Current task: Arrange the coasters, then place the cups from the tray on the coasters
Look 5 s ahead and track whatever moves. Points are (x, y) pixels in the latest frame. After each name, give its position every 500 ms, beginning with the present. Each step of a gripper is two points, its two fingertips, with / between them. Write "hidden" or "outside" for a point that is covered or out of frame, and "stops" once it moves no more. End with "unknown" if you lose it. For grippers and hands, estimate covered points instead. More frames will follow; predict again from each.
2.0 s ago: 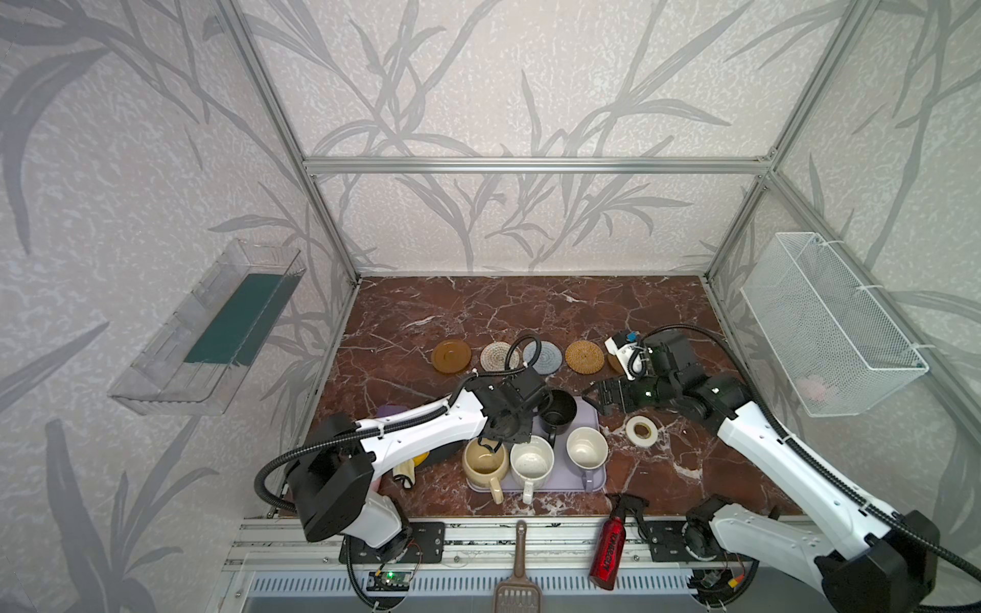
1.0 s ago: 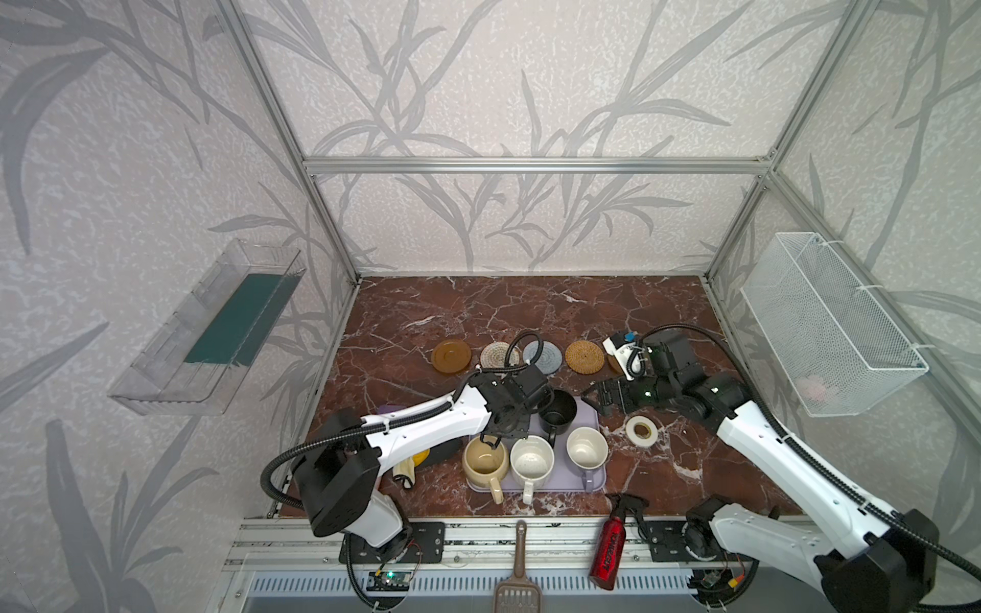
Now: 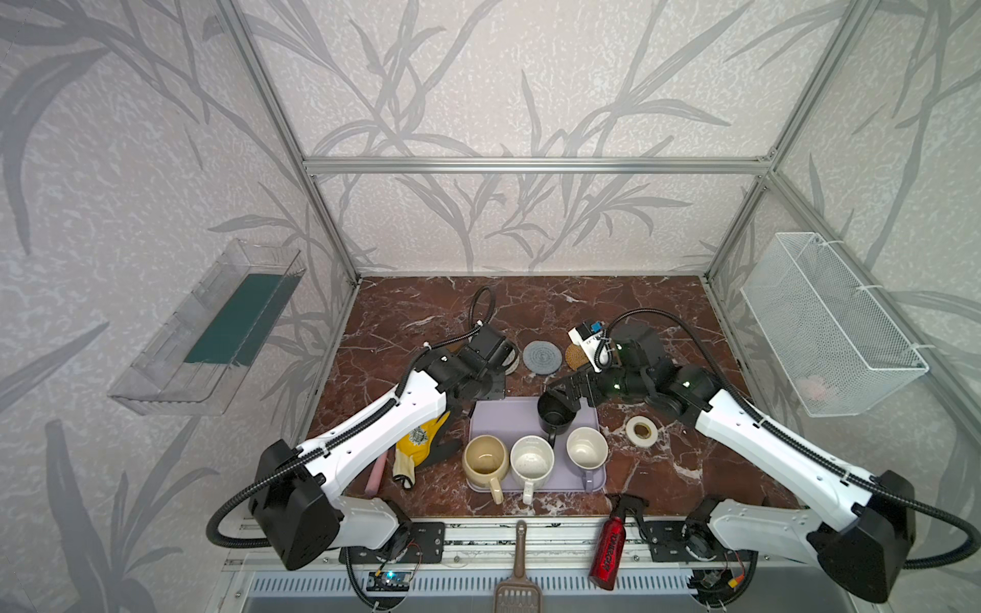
robot's left gripper: (486, 384)/(491, 384) (466, 365)/(472, 365) (449, 356)/(454, 356) (447, 361)/(452, 361) (445, 364)/(450, 364) (445, 362)/(450, 362) (443, 362)/(453, 362) (441, 364)/(452, 364) (439, 364)/(451, 363) (425, 356)/(454, 353) (424, 351)/(465, 343)
robot's right gripper: (548, 389)/(576, 373) (522, 359)/(553, 349) (507, 349)/(539, 344) (502, 350)/(535, 345) (499, 358)/(530, 354) (498, 358)/(529, 354) (498, 358)/(529, 354) (498, 358)/(529, 354) (498, 358)/(530, 354) (505, 354)/(537, 348) (534, 372)/(568, 360)

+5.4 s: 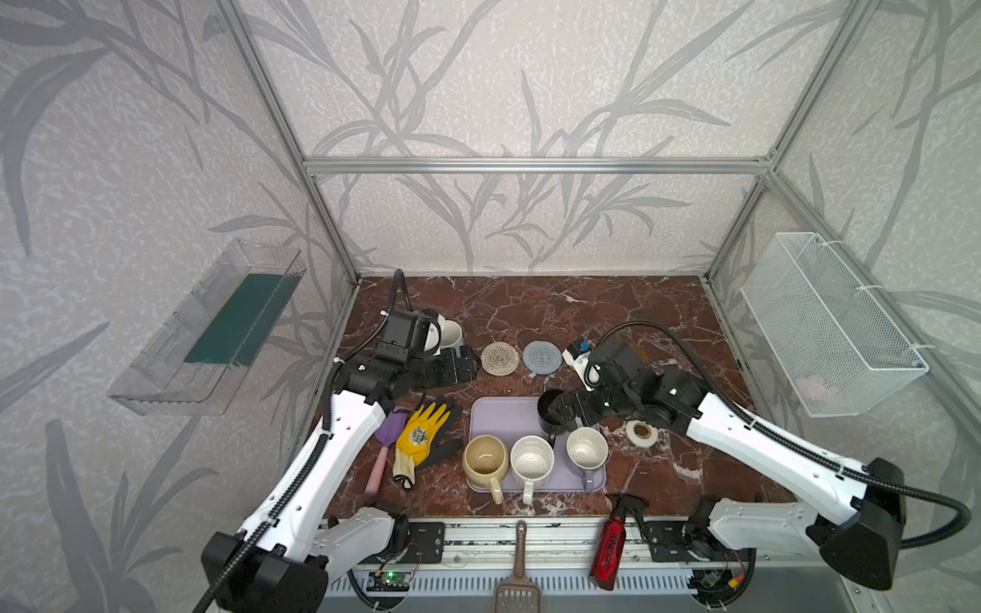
black mug: (556, 411) (556, 411) (556, 411) (554, 408) (552, 406) (550, 403) (548, 402) (548, 401) (545, 393) (532, 377) (520, 361)
robot's left gripper: (445, 372)/(482, 364) (475, 396)/(511, 392) (484, 402)/(519, 397) (486, 401)/(520, 396) (487, 402)/(521, 397) (493, 402)/(525, 395) (493, 400)/(525, 393) (493, 397)/(525, 389) (492, 393)/(522, 385) (483, 380)/(518, 371) (464, 362)/(495, 348)
robot's right gripper: (550, 411)/(583, 394) (553, 433)/(586, 419) (549, 432)/(577, 421) (548, 431)/(572, 421) (551, 429)/(568, 422) (553, 427)/(564, 423) (552, 425)/(558, 423) (553, 425)/(559, 422) (556, 421)/(562, 419) (550, 402)/(557, 400) (520, 379)/(527, 378)

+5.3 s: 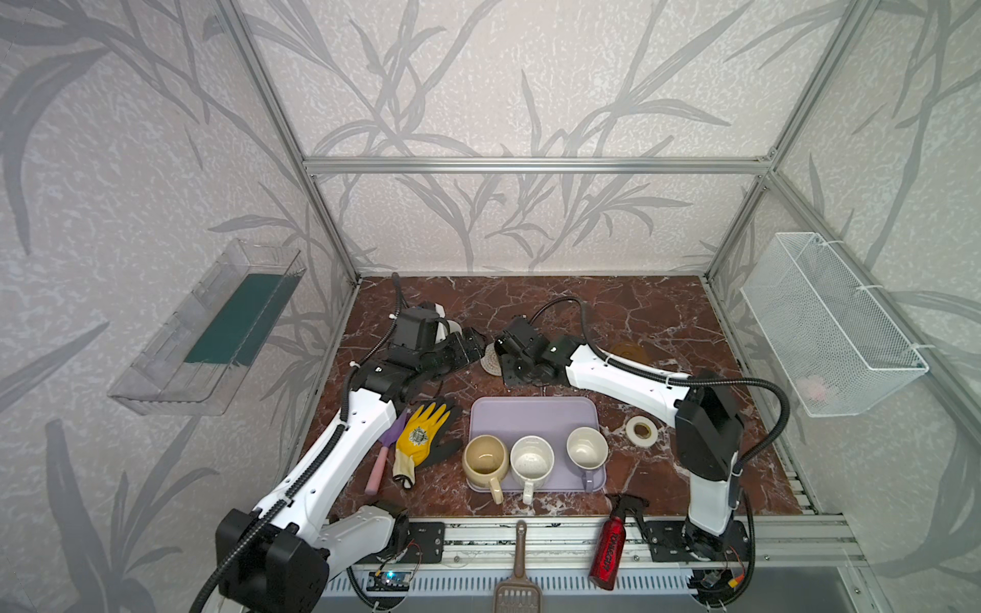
robot's left gripper: (458, 356)/(487, 340) (457, 364)/(482, 346) (455, 366)/(480, 348) (455, 369)/(479, 350) (453, 369)/(478, 351) (449, 380)/(479, 359) (454, 405)/(492, 391) (457, 439)/(500, 430) (459, 472)/(503, 462) (462, 487)/(505, 478) (467, 493)/(500, 486)
robot's right gripper: (510, 369)/(517, 369) (498, 354)/(505, 354) (494, 358)/(501, 358) (493, 360)/(499, 360) (483, 363)/(506, 362) (482, 362)/(519, 361) (500, 362)/(537, 356) (536, 380)/(572, 366) (547, 394)/(582, 379) stops

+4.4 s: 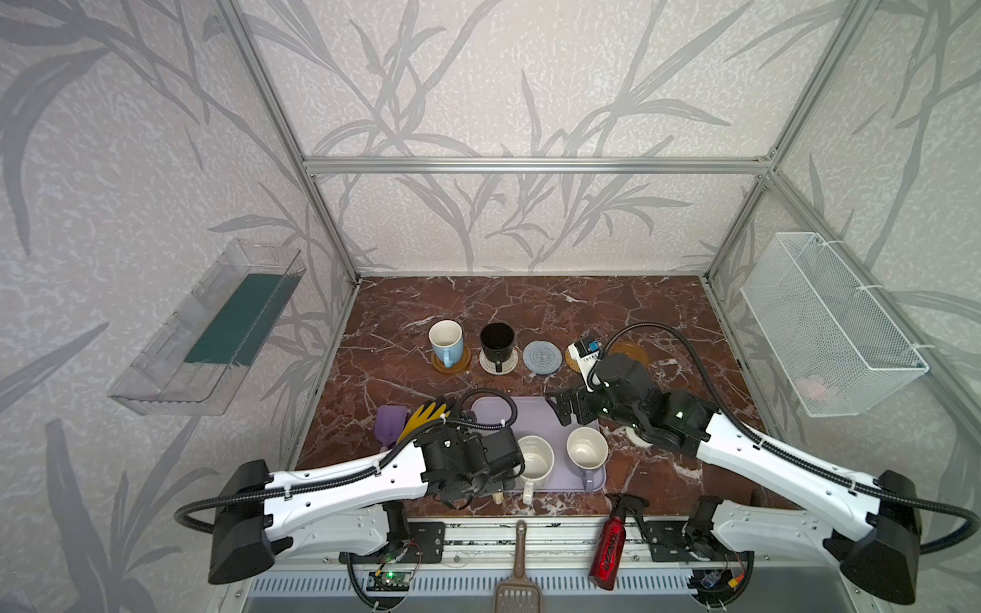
beige mug: (486, 463) (486, 463) (485, 462) (485, 460) (480, 454) (471, 441) hidden hidden hidden hidden hidden
robot's left gripper: (461, 486)/(506, 477) (467, 491)/(502, 484) (475, 492)/(497, 488) (483, 492)/(491, 491) (478, 485)/(486, 484) (467, 473)/(475, 472) (473, 440)/(480, 440) (507, 396)/(514, 397) (525, 372)/(532, 373) (537, 364)/(543, 365) (546, 361)/(552, 361)
robot's right gripper: (547, 395)/(582, 380) (550, 401)/(585, 385) (550, 401)/(585, 386) (545, 413)/(578, 396) (542, 426)/(571, 407) (527, 441)/(550, 420) (528, 427)/(554, 406) (552, 391)/(583, 375) (576, 368)/(608, 362) (583, 363)/(615, 359) (586, 367)/(618, 364)

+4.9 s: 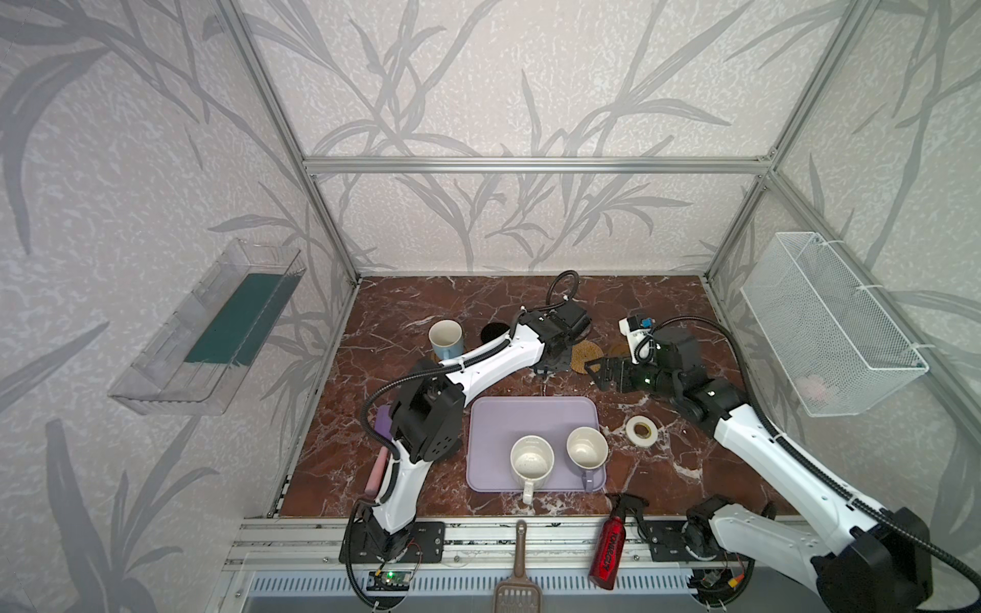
robot's left gripper: (545, 360)/(551, 360) (545, 363)/(551, 363) (543, 363)/(549, 363) (542, 367)/(547, 367) (538, 368)/(550, 369) (536, 366)/(554, 366) (525, 356)/(562, 353) (494, 363)/(533, 360) (474, 401)/(511, 399) (467, 427)/(503, 421) (468, 438)/(502, 430)
robot's right gripper: (586, 366)/(617, 363) (584, 368)/(615, 365) (583, 370)/(614, 367) (584, 371)/(614, 367) (584, 371)/(614, 368) (586, 378)/(616, 374) (577, 401)/(606, 392) (549, 440)/(581, 413) (525, 496)/(555, 464) (523, 502)/(552, 476) (525, 498)/(548, 478)

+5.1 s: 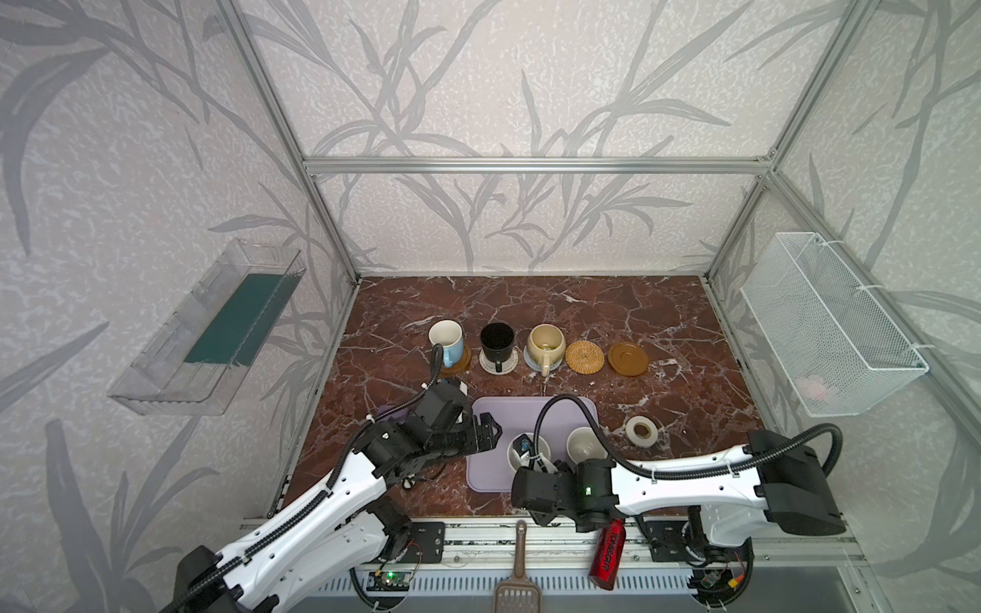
white mug: (530, 460) (527, 457) (522, 457) (518, 456) (518, 446) (531, 411) (564, 382) (599, 359) (596, 354) (590, 342) (587, 345)
robot's left gripper: (467, 441)/(501, 432) (468, 440)/(502, 431) (470, 440)/(503, 431) (473, 436)/(506, 427) (481, 420)/(511, 408) (485, 410)/(515, 396) (505, 397)/(535, 385) (531, 382)/(565, 374) (541, 366)/(575, 358) (540, 355)/(571, 344) (542, 355)/(573, 344)
robot's right gripper: (525, 497)/(547, 478) (527, 492)/(540, 481) (530, 487)/(537, 481) (529, 486)/(537, 481) (530, 471)/(537, 465) (541, 434)/(548, 429) (580, 396)/(588, 392) (606, 377)/(614, 375) (599, 368)/(607, 367) (590, 352)/(598, 352) (588, 355)/(596, 354)

